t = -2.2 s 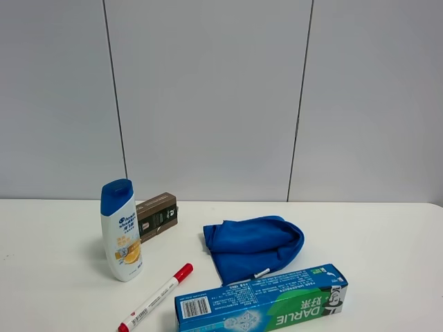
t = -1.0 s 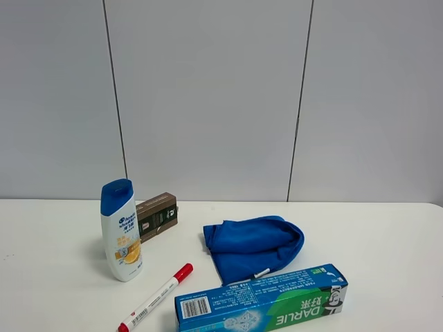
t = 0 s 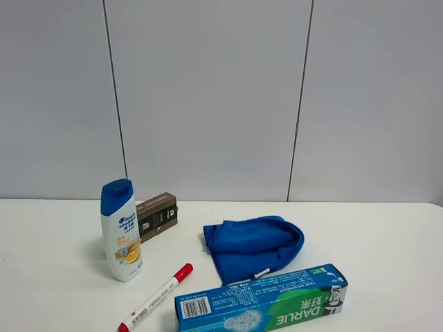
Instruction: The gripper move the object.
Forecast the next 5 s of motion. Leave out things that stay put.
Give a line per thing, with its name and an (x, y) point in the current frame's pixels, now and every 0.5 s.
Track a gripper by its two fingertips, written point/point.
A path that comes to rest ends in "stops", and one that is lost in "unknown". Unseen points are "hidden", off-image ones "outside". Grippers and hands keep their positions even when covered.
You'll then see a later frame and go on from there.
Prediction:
black robot gripper: outside outside outside outside outside outside (73, 205)/(29, 194) (90, 216)/(46, 205) (111, 230)/(66, 219) (122, 245)/(76, 230) (128, 257)/(83, 236)

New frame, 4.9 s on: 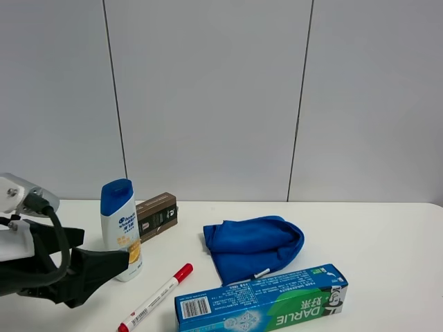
white shampoo bottle with blue cap: (121, 230) (121, 230) (121, 230) (121, 230) (121, 230) (121, 230) (121, 230) (122, 230) (124, 230) (130, 233) (131, 235)
black robot gripper: (128, 260)/(83, 237) (132, 243)/(86, 224) (138, 221)/(92, 205) (140, 223)/(94, 205) (141, 224)/(96, 205) (148, 230)/(103, 211) (155, 237)/(111, 217) (164, 238)/(122, 220) (167, 237)/(130, 221) (155, 230)/(140, 223) (152, 230)/(140, 223)

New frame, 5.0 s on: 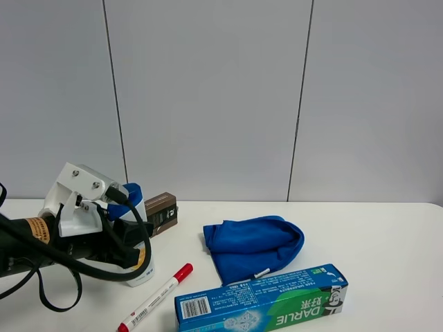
white shampoo bottle with blue cap: (132, 235) (136, 199) (184, 168) (248, 132) (301, 137) (335, 169) (333, 191) (331, 195) (328, 197) (326, 208) (323, 224)
black robot gripper: (152, 230)/(140, 223) (156, 192)/(143, 188) (208, 162)/(194, 160) (277, 128)/(262, 128) (338, 134)/(318, 132) (378, 172)/(355, 163) (373, 199)/(358, 183) (367, 205)/(354, 188) (361, 208)/(350, 190) (358, 221)/(348, 202) (354, 239)/(346, 219)

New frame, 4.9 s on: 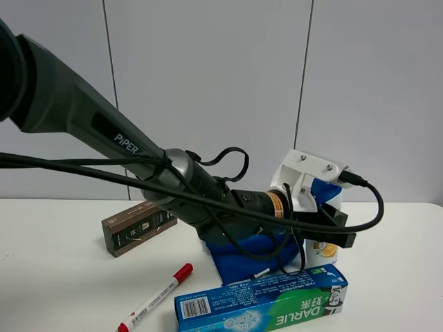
white shampoo bottle with blue cap: (323, 224) (323, 224) (330, 227) stops
black robot gripper: (354, 239)/(346, 219) (354, 239)/(346, 219) (357, 235)/(359, 216) (359, 232)/(367, 213) (363, 194)/(371, 178) (351, 133)/(356, 126) (260, 131)/(265, 125) (169, 129)/(174, 125) (100, 127)/(105, 124) outside outside

